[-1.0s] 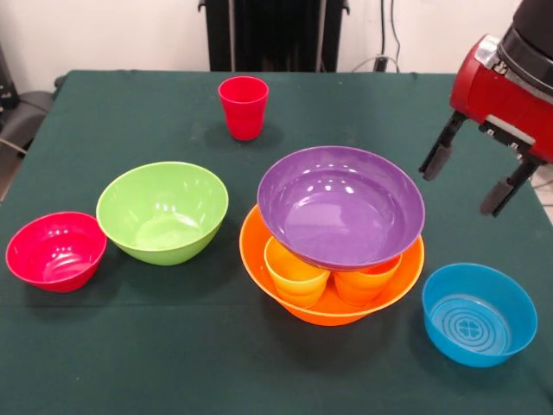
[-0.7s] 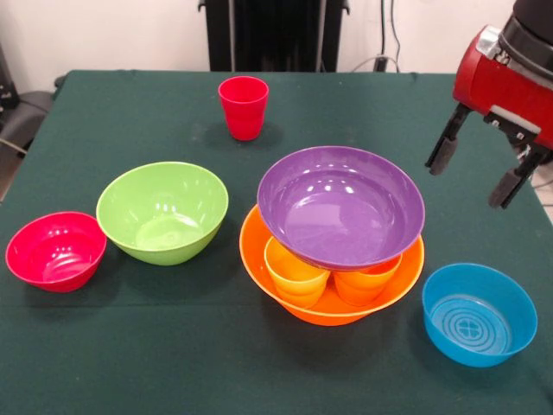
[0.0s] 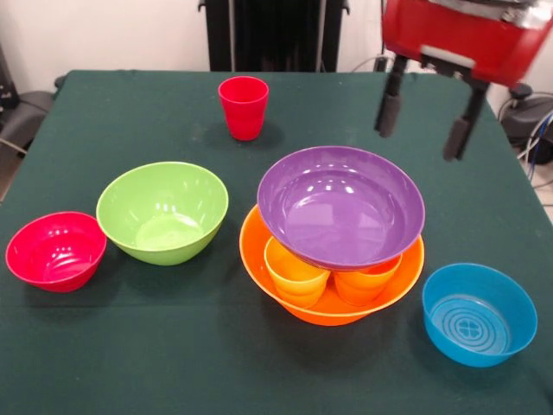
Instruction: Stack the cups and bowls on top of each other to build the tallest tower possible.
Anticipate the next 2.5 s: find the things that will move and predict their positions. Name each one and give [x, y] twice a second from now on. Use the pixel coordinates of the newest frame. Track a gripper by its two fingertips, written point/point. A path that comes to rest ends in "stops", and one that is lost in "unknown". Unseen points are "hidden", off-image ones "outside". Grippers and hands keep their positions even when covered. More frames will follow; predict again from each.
robot gripper: [383, 135]/[451, 158] [306, 120]/[377, 142] [206, 144]/[275, 169] [187, 195]/[252, 217] [187, 220]/[251, 239] [179, 220]/[245, 236]

